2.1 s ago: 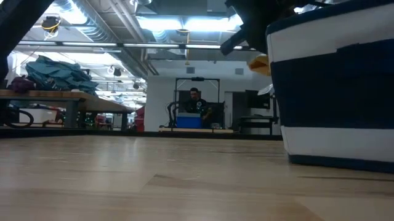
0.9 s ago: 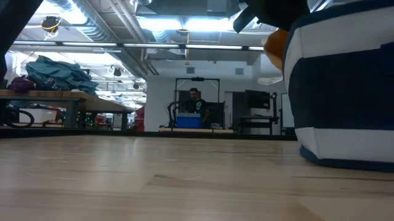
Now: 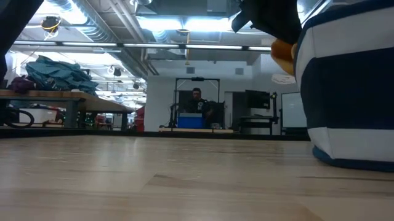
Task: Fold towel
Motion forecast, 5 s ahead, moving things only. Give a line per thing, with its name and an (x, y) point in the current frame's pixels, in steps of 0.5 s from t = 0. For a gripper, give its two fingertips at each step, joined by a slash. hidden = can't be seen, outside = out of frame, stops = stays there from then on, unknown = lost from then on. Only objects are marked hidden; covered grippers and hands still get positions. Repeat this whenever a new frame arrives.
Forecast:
navy and white striped fabric basket: (355, 87) (355, 87) (353, 87) (353, 87) (353, 87) (362, 88) (364, 88) (363, 88) (355, 87) stops
orange plush toy: (299, 61) (296, 54) (297, 54) (300, 53) (305, 53) (325, 60) (325, 65) (320, 69) hidden (316, 72) (314, 73)
robot's left gripper: (296, 42)/(297, 42) (278, 25)/(279, 25) (296, 21)/(297, 21) (315, 19)/(316, 19) (320, 14)/(321, 13) (317, 16)/(318, 16) outside (334, 50)/(335, 50) (317, 78)/(318, 77) (327, 56)/(328, 56) (333, 57)/(334, 56)
robot's right gripper: outside outside outside (393, 10)/(374, 36) (393, 89)/(384, 95) outside outside outside/(386, 89) outside outside/(387, 76) outside

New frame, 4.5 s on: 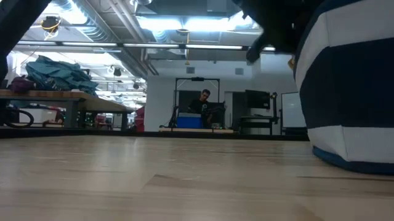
robot's left gripper: (327, 56)/(328, 56) (333, 57)/(334, 56) (330, 68)/(331, 68) outside outside outside outside outside outside (100, 11)/(99, 10) (92, 17)/(91, 16)
robot's right gripper: outside/(387, 76) outside outside outside outside outside outside outside outside outside outside

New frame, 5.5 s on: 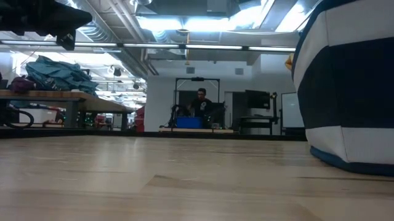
robot's left gripper: (92, 19)/(91, 19) (92, 19)/(91, 19) (95, 23)/(95, 23) (95, 24)/(95, 24) (94, 36)/(93, 35) (87, 61)/(87, 61) (97, 55)/(97, 55) (98, 46)/(97, 45) stops
robot's right gripper: outside outside/(349, 10) outside/(347, 15) (332, 37)/(312, 55) (301, 65)/(299, 76) stops

